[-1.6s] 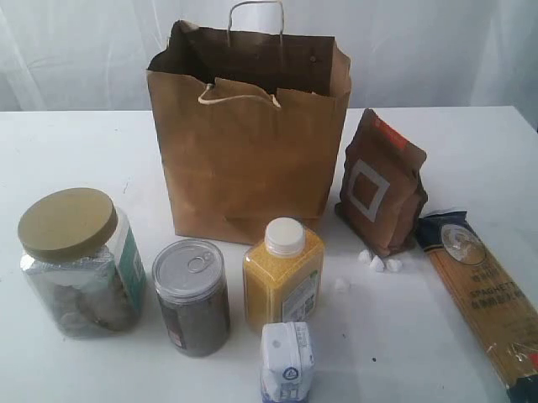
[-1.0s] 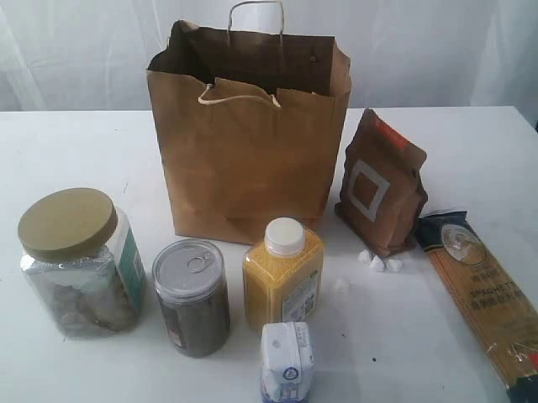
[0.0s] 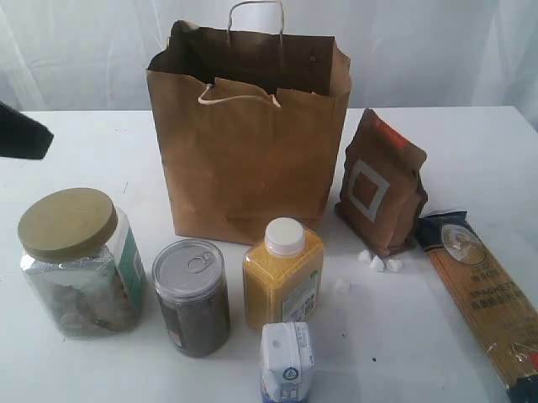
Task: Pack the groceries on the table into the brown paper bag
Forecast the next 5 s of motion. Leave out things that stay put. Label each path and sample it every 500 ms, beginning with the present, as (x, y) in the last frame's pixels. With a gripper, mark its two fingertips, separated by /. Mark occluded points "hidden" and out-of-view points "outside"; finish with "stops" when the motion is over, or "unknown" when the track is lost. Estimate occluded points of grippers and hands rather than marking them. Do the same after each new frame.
clear nut jar with gold lid: (82, 264) (82, 264) (82, 264) (83, 264) (86, 264) (89, 264) (84, 230) (73, 173) (88, 119) (140, 67) (191, 15)
robot's left gripper: (35, 101)/(39, 103) (16, 140)/(99, 148) (24, 153)/(107, 168) (36, 158)/(116, 173) (45, 167)/(124, 182) (57, 191)/(135, 206) (59, 190)/(136, 203) (30, 135)/(113, 154) outside outside outside

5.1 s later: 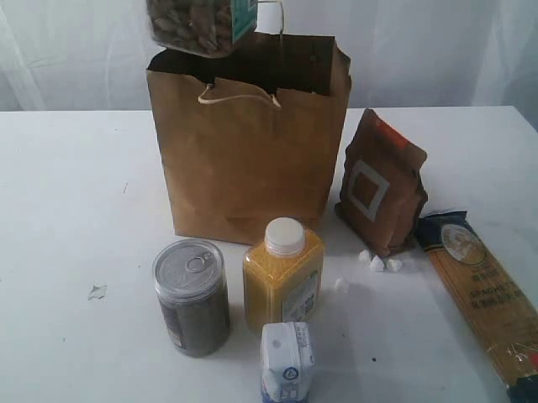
clear nut jar with gold lid: (202, 4) (213, 29) (204, 60) (208, 72) hidden hidden hidden hidden hidden hidden hidden
brown paper bag with handles: (248, 134) (248, 134) (244, 142) (245, 146) (201, 149) (197, 156) stops
robot's left gripper: outside outside outside outside outside outside outside outside outside/(2, 75) (4, 175)/(7, 176) outside

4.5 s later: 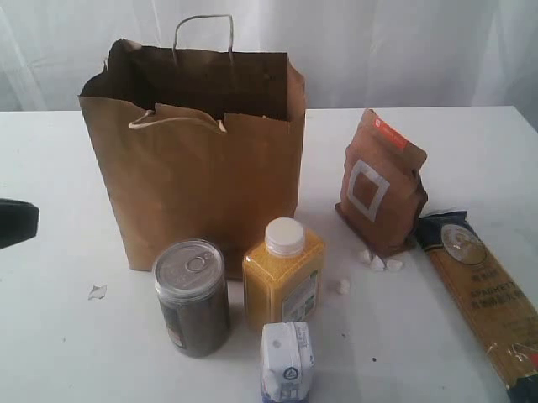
robot's left gripper: (4, 175)/(7, 176) outside outside outside outside stops

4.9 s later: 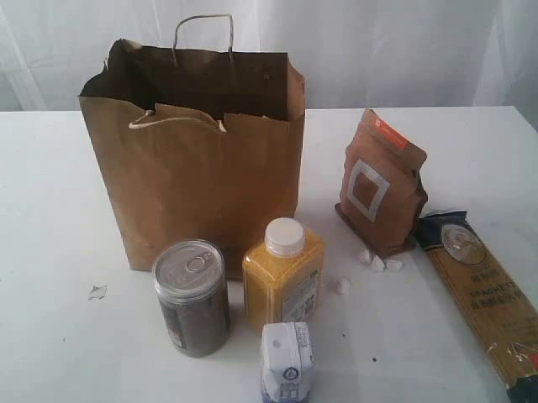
yellow grain bottle with white cap: (283, 277) (283, 277) (283, 277) (283, 277) (283, 277) (283, 277) (283, 277) (283, 277) (283, 277) (283, 277) (273, 274)
robot's right gripper: outside (506, 69)/(524, 56) (352, 74)/(389, 51) (351, 81)/(387, 51) (349, 65)/(388, 57) outside/(487, 1) (402, 204)/(446, 169) (294, 241)/(331, 187) (271, 218)/(333, 208) (253, 218)/(321, 232) (237, 250)/(302, 263)

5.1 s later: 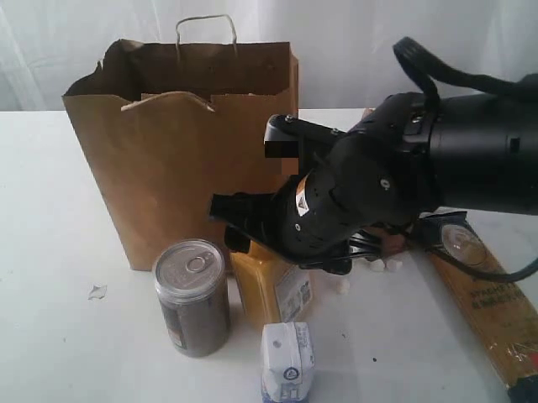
brown paper bag with handles: (190, 152) (197, 155) stops
yellow grain bottle with white cap: (270, 273) (308, 275) (328, 277) (331, 277) (330, 276) (323, 195) (315, 113) (308, 32) (268, 53) (258, 102) hidden
robot's right gripper: (236, 250)/(300, 263) (267, 262)/(334, 267) (295, 266)/(363, 263) (288, 268)/(354, 261) (301, 272)/(348, 264) (313, 231)/(365, 227) (350, 93)/(415, 88) outside (223, 5)/outside (220, 75)/(270, 56) (232, 109)/(279, 91)

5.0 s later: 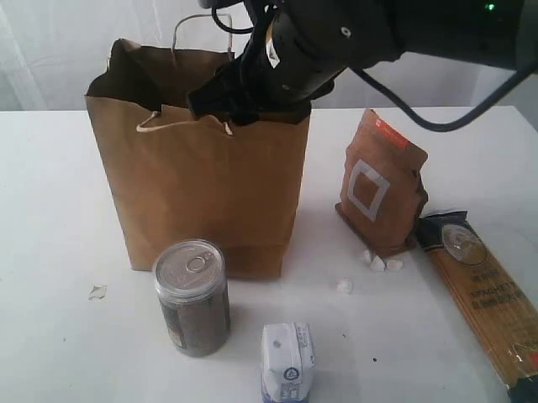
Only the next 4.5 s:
robot's right gripper: (232, 109)/(279, 91) (221, 101)/(280, 79) (224, 70)/(289, 49) outside (321, 16)/outside (233, 317)/(297, 227) (111, 312)/(193, 242) (148, 305)/(228, 249) (140, 313)/(217, 258) (156, 305)/(214, 265)

